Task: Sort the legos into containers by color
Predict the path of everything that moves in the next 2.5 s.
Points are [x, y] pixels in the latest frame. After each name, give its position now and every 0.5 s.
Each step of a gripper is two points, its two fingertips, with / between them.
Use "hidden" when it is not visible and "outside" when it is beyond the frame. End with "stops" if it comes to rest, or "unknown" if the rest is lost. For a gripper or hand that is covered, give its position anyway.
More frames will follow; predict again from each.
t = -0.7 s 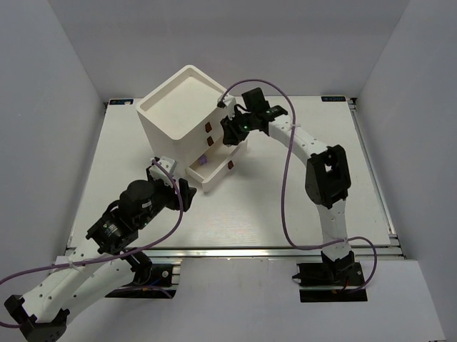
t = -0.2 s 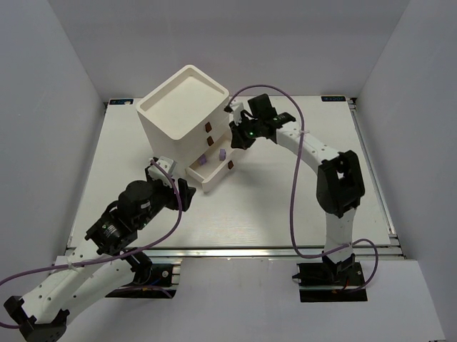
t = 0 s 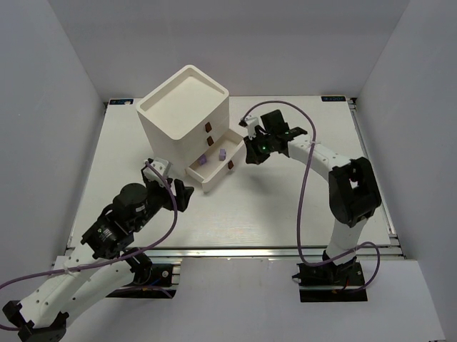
white drawer cabinet: [184, 120] [184, 120] [174, 117] stops
white drawer with brown handle: [216, 160] [214, 159] [204, 151] [198, 149] [194, 148] [193, 148]
purple lego brick: [222, 154] [221, 152] [209, 145] hidden hidden hidden
robot's right gripper: [246, 162]/[246, 162] [234, 159]/[234, 159] [221, 149]/[221, 149] [210, 141]/[210, 141] [209, 140]/[209, 140] [219, 148]/[219, 148]

